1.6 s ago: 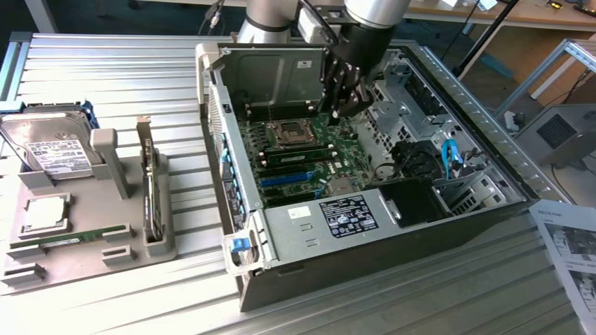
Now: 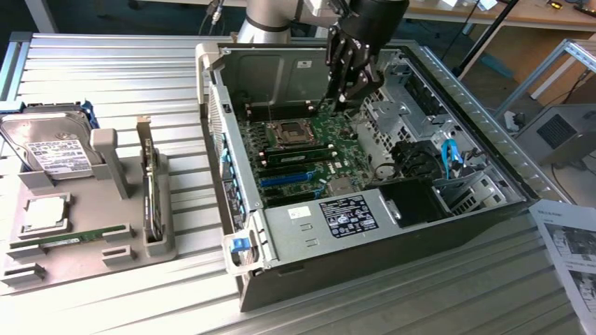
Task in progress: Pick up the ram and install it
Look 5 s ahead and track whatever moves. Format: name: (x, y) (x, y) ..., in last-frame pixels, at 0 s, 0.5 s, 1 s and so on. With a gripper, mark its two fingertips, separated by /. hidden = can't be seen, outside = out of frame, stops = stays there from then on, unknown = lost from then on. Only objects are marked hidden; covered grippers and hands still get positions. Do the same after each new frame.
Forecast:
gripper: (330, 97)/(337, 109) (332, 92)/(339, 104) (332, 92)/(339, 104) (332, 92)/(339, 104) (333, 94)/(338, 102) (335, 98)/(336, 98) (335, 98)/(336, 98) (338, 98)/(338, 98) (344, 97)/(345, 97) (353, 97)/(353, 97) (354, 96)/(354, 97)

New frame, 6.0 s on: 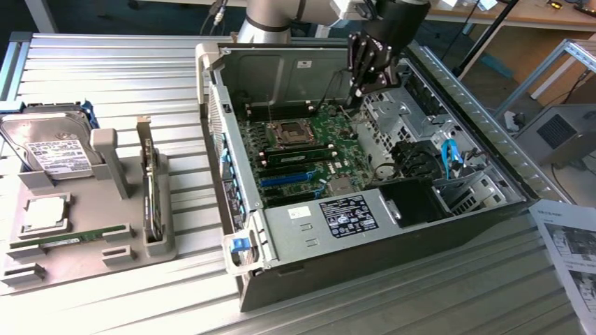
gripper: (352, 101)/(353, 102) (351, 105)/(351, 105) (350, 107)/(350, 108) (349, 110)/(350, 110) (349, 111)/(349, 112) (348, 113)/(348, 113) (347, 116)/(347, 116) (346, 118)/(346, 118) (345, 120)/(345, 120) stops

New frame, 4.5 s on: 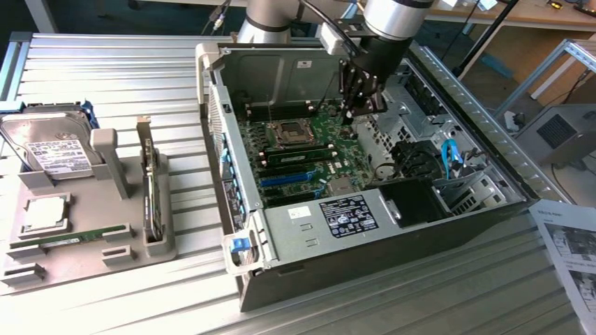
gripper: (344, 121)/(345, 122) (344, 123)/(344, 124) (343, 125)/(343, 125) (342, 127)/(343, 127) (342, 128)/(342, 129) (341, 131)/(341, 131) (340, 133)/(340, 133) (339, 136)/(339, 136) (338, 139)/(338, 139) (337, 142)/(337, 142) (336, 145)/(336, 146)

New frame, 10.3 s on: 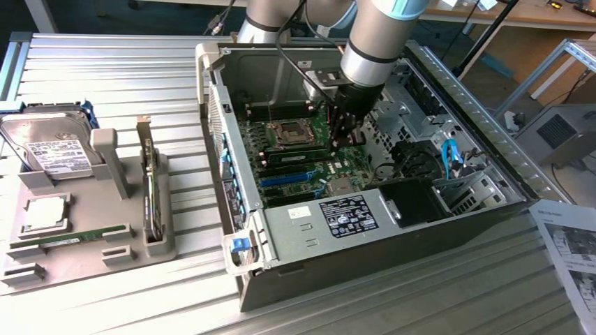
gripper: (332, 149)/(332, 149) (332, 149)/(332, 149) (334, 145)/(334, 145) (333, 145)/(333, 146) (324, 146)/(324, 147) (316, 148)/(316, 148) (310, 149)/(310, 149) (305, 150)/(305, 150) (300, 150)/(300, 151) stops

